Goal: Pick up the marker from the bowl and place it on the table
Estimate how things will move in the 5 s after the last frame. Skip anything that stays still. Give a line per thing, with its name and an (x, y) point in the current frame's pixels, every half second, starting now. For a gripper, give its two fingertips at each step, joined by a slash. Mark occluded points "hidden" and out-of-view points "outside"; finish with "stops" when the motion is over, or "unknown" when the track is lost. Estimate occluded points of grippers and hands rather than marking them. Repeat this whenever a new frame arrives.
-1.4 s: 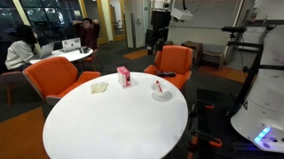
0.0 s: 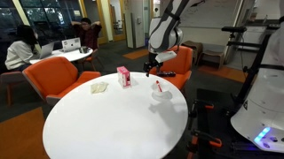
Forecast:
red and white marker: (159, 87) (159, 87) (159, 87) (159, 87) (159, 87) (159, 88) (159, 88) (160, 85) (149, 88) (146, 101) (142, 114)
gripper: (157, 72)/(148, 76) (154, 80)/(148, 83) (156, 81)/(149, 83) (161, 84)/(155, 85) (162, 86)/(158, 87) (160, 86)/(157, 87) (158, 88)/(156, 89) (160, 80)/(158, 81) (146, 87)/(144, 88) (144, 109)/(142, 110) (142, 105)/(136, 108)

